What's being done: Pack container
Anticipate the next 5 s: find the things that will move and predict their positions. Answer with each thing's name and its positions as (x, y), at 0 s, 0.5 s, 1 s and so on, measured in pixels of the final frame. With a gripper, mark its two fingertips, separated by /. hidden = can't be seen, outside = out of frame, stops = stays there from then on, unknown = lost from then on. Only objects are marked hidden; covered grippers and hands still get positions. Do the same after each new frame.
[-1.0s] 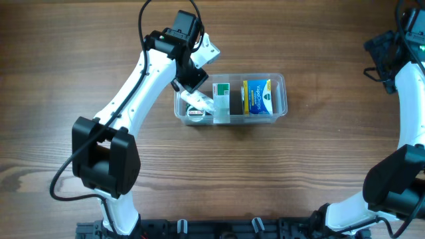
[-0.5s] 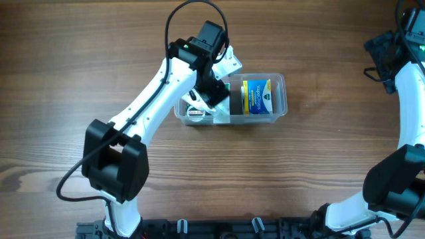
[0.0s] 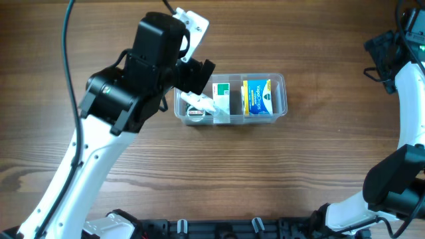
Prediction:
robot's left gripper: (170, 40)/(207, 63) (160, 65)/(197, 87) (123, 96)/(158, 95) (105, 124)/(138, 120) (108, 129)/(141, 126) stops
robot's right gripper: (376, 47)/(392, 78) (376, 47)/(392, 78) (377, 47)/(392, 78) (376, 47)/(392, 78) (377, 47)/(392, 78) (377, 47)/(392, 78) (377, 47)/(392, 78) (376, 39)/(410, 62) (330, 106)/(370, 110) (311, 121)/(347, 121) (310, 121)/(348, 121)

